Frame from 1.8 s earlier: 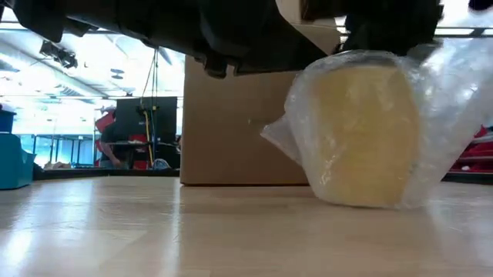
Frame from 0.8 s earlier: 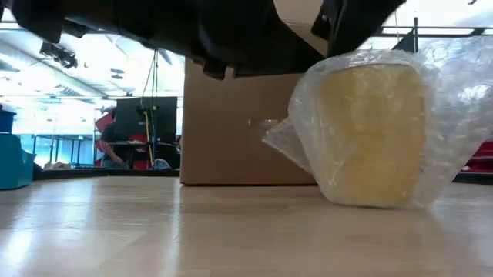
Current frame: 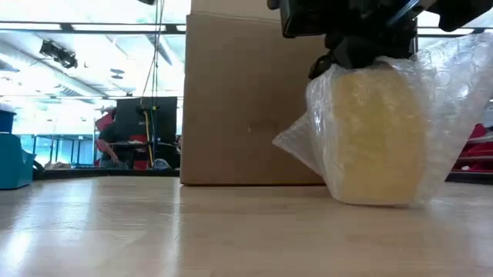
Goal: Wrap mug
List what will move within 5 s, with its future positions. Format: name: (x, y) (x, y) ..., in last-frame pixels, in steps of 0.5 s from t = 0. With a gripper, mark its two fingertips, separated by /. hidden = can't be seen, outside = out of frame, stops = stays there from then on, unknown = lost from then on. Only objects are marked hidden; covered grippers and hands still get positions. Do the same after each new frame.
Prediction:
brown cardboard box: (263, 95) (263, 95) (263, 95) (263, 95) (263, 95) (263, 95) (263, 95) (263, 95) (263, 95) (269, 94) (273, 93)
succulent in white pot: hidden hidden hidden hidden hidden hidden hidden (362, 155) (362, 155) (375, 155) (380, 155)
left gripper: outside outside outside outside outside outside outside outside (193, 26)/(188, 28) (187, 39)/(182, 43) (184, 45)/(180, 49)
right gripper: (356, 69)/(313, 77) (358, 72)/(317, 78) (377, 93)/(335, 86) (395, 114)/(353, 94) (410, 130)/(368, 100) outside outside outside outside outside outside

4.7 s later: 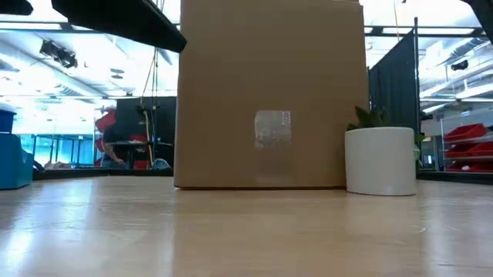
brown cardboard box: (272, 93) (274, 93) (276, 93) (226, 92) (209, 92) (207, 92) (206, 92) (201, 92) stops
left gripper: (184, 45)/(180, 49) (184, 45)/(180, 49) (184, 45)/(180, 49) (182, 43)/(177, 49) (181, 42)/(176, 48) (190, 31)/(186, 35) outside outside outside outside outside

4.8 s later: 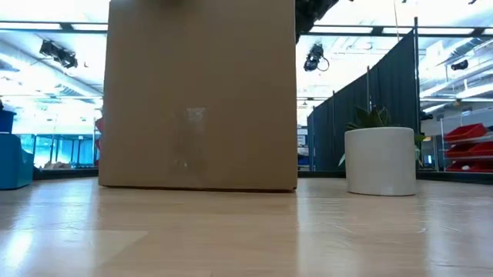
brown cardboard box: (200, 92) (196, 92) (193, 92) (197, 92) (213, 92) (228, 92) (241, 92) (250, 93) (258, 93) stops
left gripper: outside outside outside outside outside outside (142, 75)/(139, 79) (140, 69)/(137, 73) (135, 65)/(132, 69) (117, 66)/(114, 70) (102, 52)/(99, 56)
right gripper: (266, 32)/(270, 37) outside outside outside outside outside outside outside (381, 62)/(383, 66) (375, 68)/(378, 71) (380, 67)/(382, 71)

